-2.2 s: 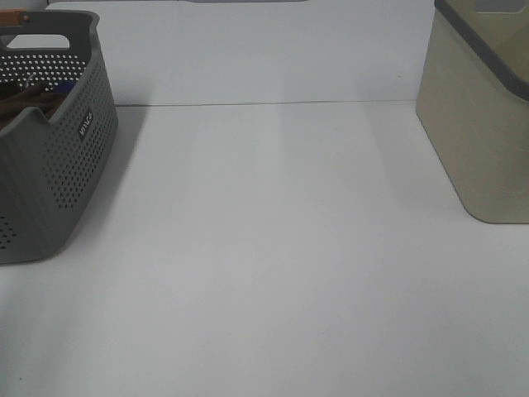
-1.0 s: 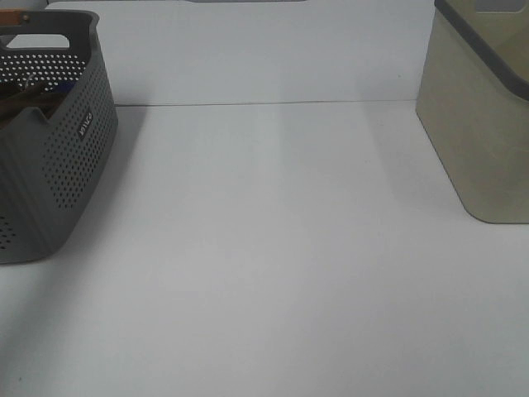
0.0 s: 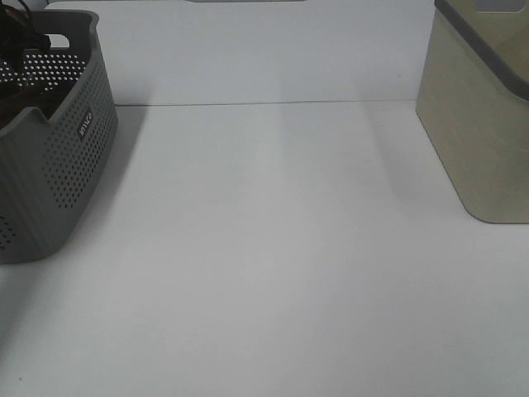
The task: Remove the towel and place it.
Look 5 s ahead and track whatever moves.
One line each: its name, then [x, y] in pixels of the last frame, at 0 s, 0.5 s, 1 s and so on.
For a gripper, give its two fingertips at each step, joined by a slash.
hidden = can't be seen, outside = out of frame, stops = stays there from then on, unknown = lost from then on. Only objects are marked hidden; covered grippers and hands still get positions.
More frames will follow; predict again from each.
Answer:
brown towel: [23, 104] [23, 104] [23, 104] [23, 104] [23, 104] [24, 97] [26, 77] [34, 56] [95, 52] [189, 76] [214, 97]
left gripper: [0, 73]/[21, 74] [0, 88]/[27, 87] [2, 98]/[27, 96] [4, 99]/[12, 99] [3, 99]/[9, 99] [5, 98]/[10, 98] outside outside outside outside outside

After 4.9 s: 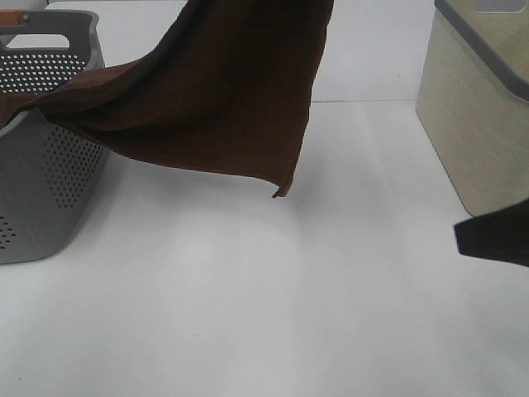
brown towel: [211, 98] [222, 94] [222, 93] [220, 92] [218, 92] [219, 91] [226, 109] [252, 119] [282, 105] [307, 86] [314, 71]
right gripper: [458, 247]/[455, 227] [342, 195]/[341, 181] [318, 179]/[320, 165] [301, 164]/[306, 152] [286, 155]/[293, 144] [288, 154]/[295, 144] [292, 170]/[296, 162] [352, 181]/[357, 178] outside outside outside

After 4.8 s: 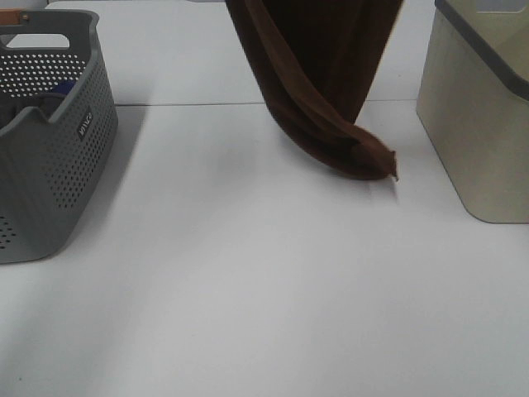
brown towel: [322, 74] [303, 67] [283, 59] [265, 52] [265, 65] [266, 77] [276, 105] [281, 170] [273, 240] [275, 246] [279, 243]
left gripper: outside outside outside outside outside [149, 14]/[155, 13] [141, 75]/[148, 74] [109, 188]/[119, 186] [79, 320]/[91, 318] [90, 294]/[101, 292] [104, 241]/[115, 239]
right gripper: outside outside outside outside outside [369, 21]/[374, 21] [378, 67]/[384, 67] [420, 185]/[428, 187] [464, 317]/[473, 319] [460, 295]/[470, 296] [450, 252]/[460, 254]

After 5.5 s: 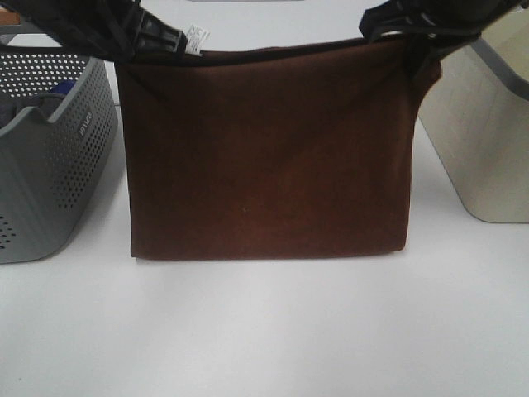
brown towel: [271, 151] [255, 102] [239, 65] [241, 75] [247, 92] [254, 123] [262, 171] [269, 219] [275, 249] [279, 263] [283, 275]
left gripper: [121, 65]/[130, 63] outside outside outside outside [118, 69]/[126, 68] [106, 171]/[116, 170] [95, 273]/[106, 272] [99, 337]/[110, 335] [117, 367]/[128, 366] [132, 379]/[146, 377]
right gripper: [409, 76]/[416, 78] outside outside outside outside [380, 116]/[387, 117] [428, 211]/[437, 215] [476, 307]/[487, 312] [493, 361]/[507, 366] [482, 380]/[500, 382] [465, 381]/[488, 381]

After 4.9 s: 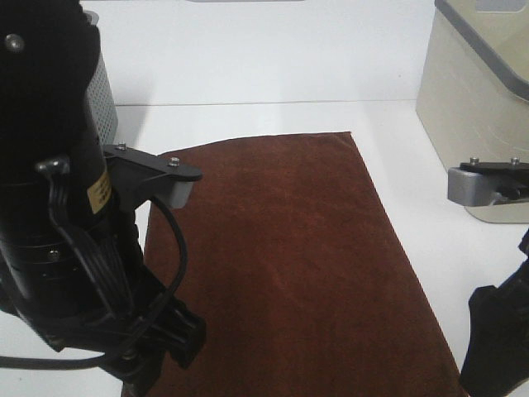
left gripper: [132, 394]/[144, 392] [128, 281]/[158, 281] [124, 168]/[172, 169] [137, 96]/[193, 97] [171, 103]/[220, 104] [173, 112]/[221, 114] [176, 120]/[222, 122] [172, 135]/[218, 134] [169, 149]/[213, 146] [170, 159]/[209, 158] [187, 156]/[201, 155]
right gripper: [473, 395]/[494, 395] [417, 287]/[450, 284] [361, 178]/[406, 172] [325, 108]/[374, 101] [329, 117]/[367, 112] [335, 133]/[360, 131] [345, 146]/[351, 146] [353, 144]/[358, 144] [360, 142]/[365, 142] stops

